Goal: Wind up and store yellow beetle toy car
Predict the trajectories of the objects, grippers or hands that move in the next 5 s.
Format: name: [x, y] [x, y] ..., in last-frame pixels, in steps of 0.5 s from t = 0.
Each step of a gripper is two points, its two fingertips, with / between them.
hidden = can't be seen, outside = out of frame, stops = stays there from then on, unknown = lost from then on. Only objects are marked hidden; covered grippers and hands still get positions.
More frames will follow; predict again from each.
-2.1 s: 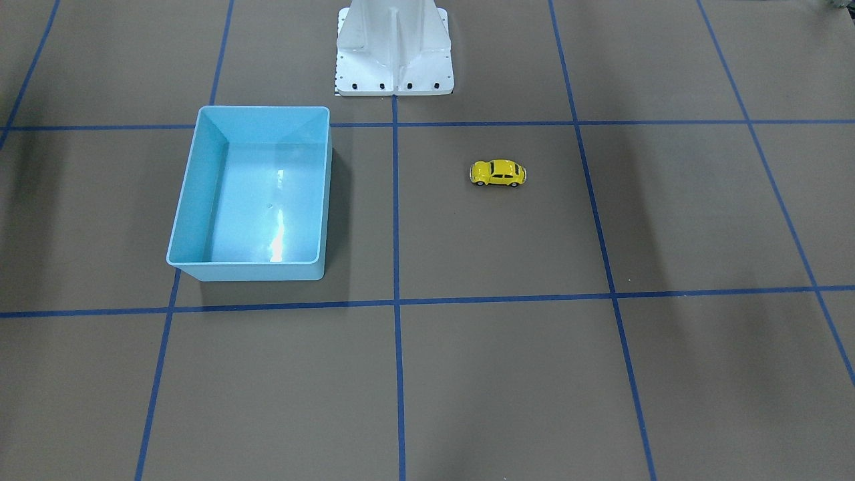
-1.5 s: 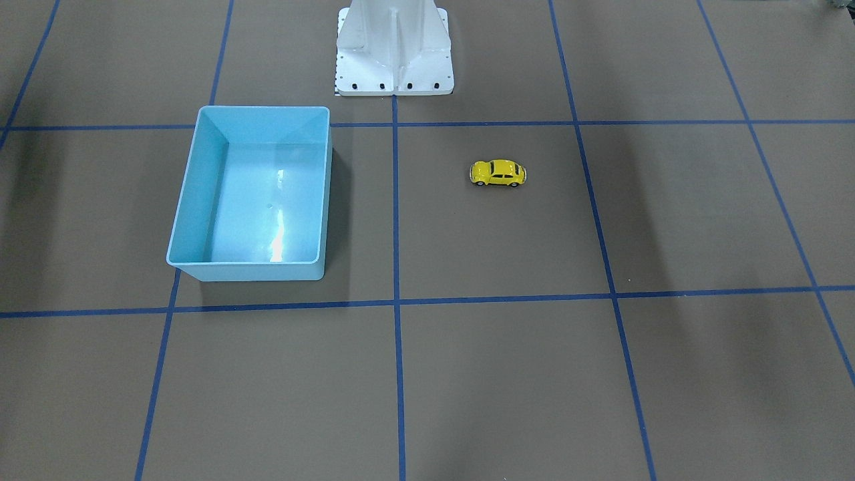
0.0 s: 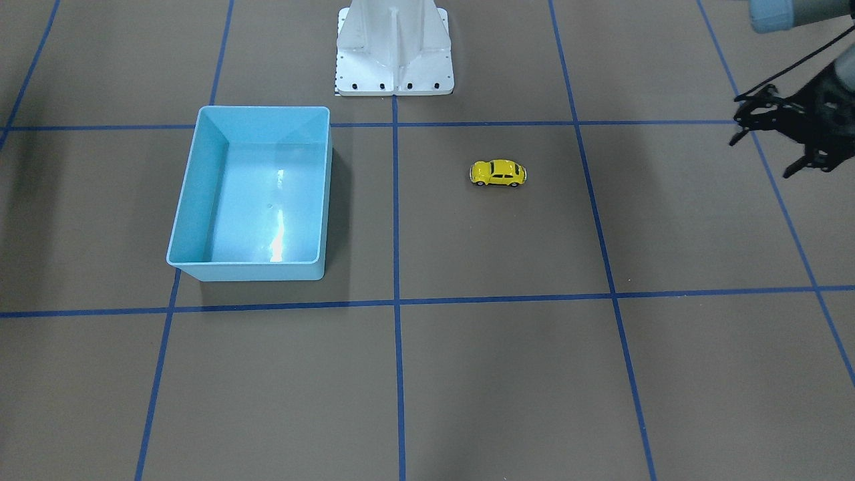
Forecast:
robot's left gripper: [784, 174]/[734, 145] [640, 171]/[608, 131] [564, 177]/[544, 139] [525, 187]/[514, 149] [495, 176]/[488, 138] [486, 175]/[484, 140] [482, 181]/[481, 147] [480, 184]/[479, 151] [480, 186]/[479, 155] [483, 190]/[482, 160] [483, 190]/[482, 164]

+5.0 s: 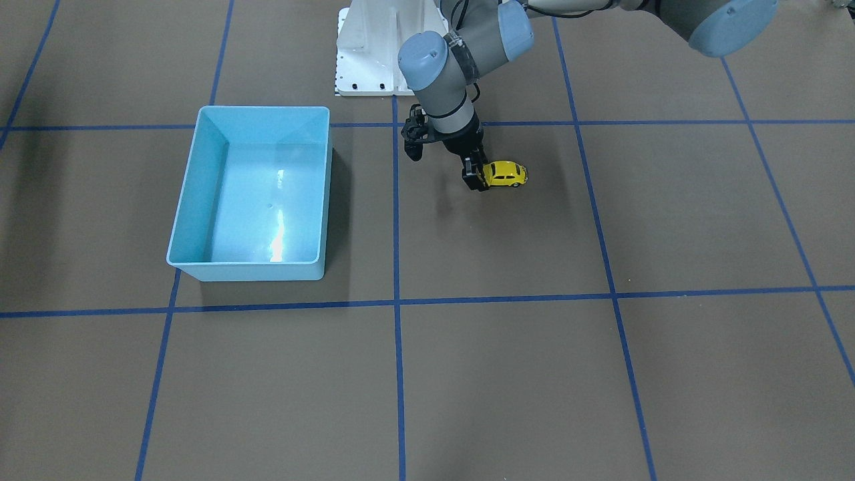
yellow beetle toy car: [498, 174] [500, 175] [500, 175] [500, 175] [503, 176] [507, 177] [510, 178] [538, 187] [566, 198] [574, 204] [582, 210]
robot's left gripper: [483, 190]/[482, 163] [482, 189]/[481, 165] [482, 189]/[481, 164] [482, 189]/[480, 164] [482, 189]/[481, 164] [483, 188]/[481, 165] [490, 189]/[488, 170] [536, 198]/[530, 177] [553, 208]/[548, 187] [568, 206]/[564, 184] [572, 217]/[570, 196]

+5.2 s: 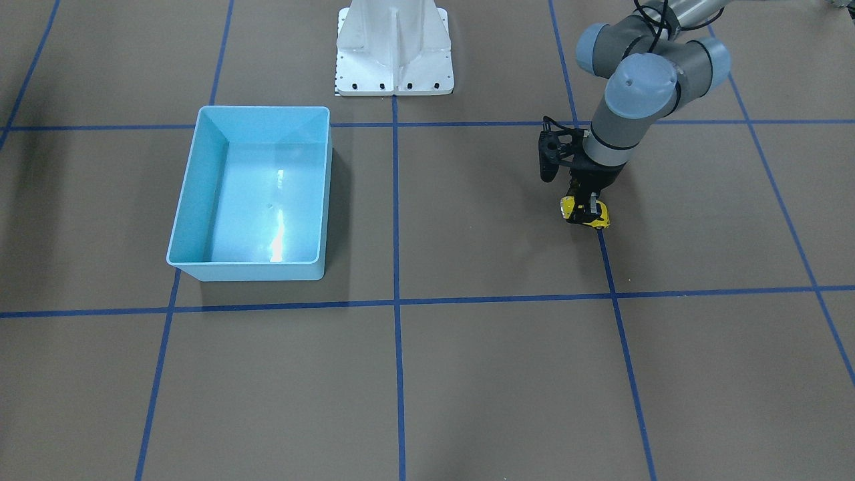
yellow beetle toy car: [585, 212] [585, 217] [585, 218] [588, 218] [591, 218] [596, 218] [604, 218] [612, 218] [621, 219] [631, 220] [638, 220]
robot's left gripper: [572, 222]/[570, 201] [572, 228]/[570, 207] [572, 228]/[570, 207] [572, 229]/[570, 208] [574, 229]/[572, 208] [579, 227]/[577, 206] [586, 226]/[583, 205] [595, 227]/[593, 206] [606, 230]/[604, 209] [614, 230]/[611, 209] [621, 231]/[619, 210]

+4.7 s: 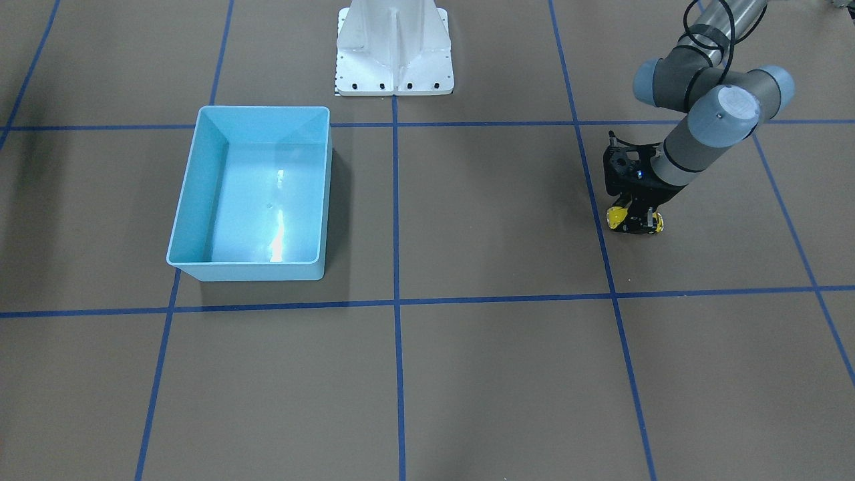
yellow beetle toy car: [635, 220] [639, 220] [644, 220] [649, 219] [655, 218] [661, 216] [667, 216] [673, 216] [679, 216] [683, 216] [686, 215]
robot's left gripper: [617, 230]/[615, 209] [622, 231]/[620, 210] [625, 230]/[623, 209] [631, 229]/[629, 208] [639, 228]/[636, 208] [644, 226]/[642, 206] [648, 226]/[646, 206] [656, 225]/[654, 205] [660, 225]/[658, 205] [665, 225]/[663, 205] [668, 224]/[666, 204]

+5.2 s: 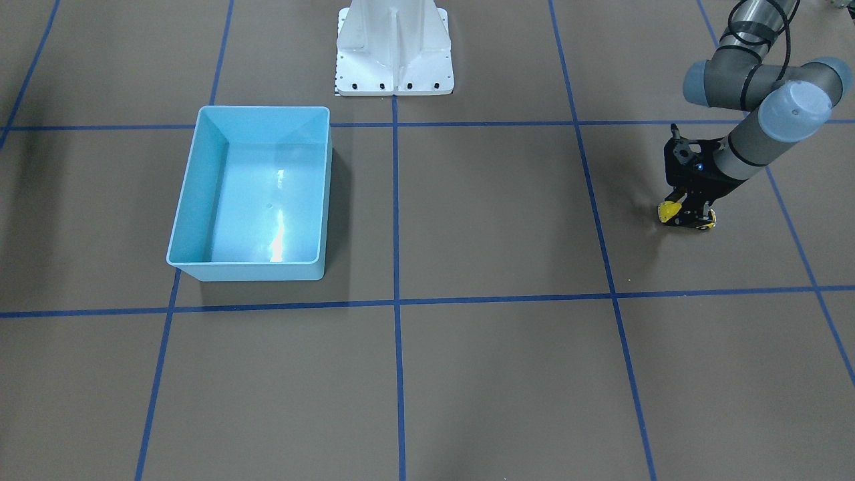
yellow beetle toy car: [687, 215] [691, 215] [694, 215] [696, 216] [700, 216] [616, 204] [519, 188] [419, 170] [375, 162] stops
robot's left gripper: [668, 224]/[667, 204] [672, 224]/[671, 204] [675, 224]/[673, 204] [677, 225]/[676, 205] [681, 226]/[680, 206] [692, 232]/[690, 203] [741, 240]/[730, 201] [782, 236]/[748, 200] [851, 220]/[804, 192] outside outside

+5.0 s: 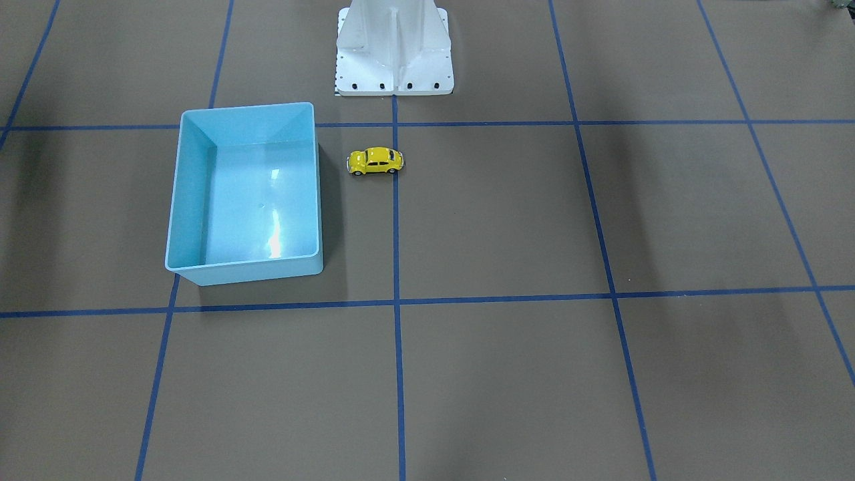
robot's right gripper: outside outside [44, 170]/outside [216, 115]/[156, 148] [283, 104]/[249, 145] [328, 104]/[313, 146] [351, 96]/[346, 133] [354, 104]/[354, 139] [372, 127]/[372, 160] [375, 132]/[375, 165] [374, 140]/[374, 172]

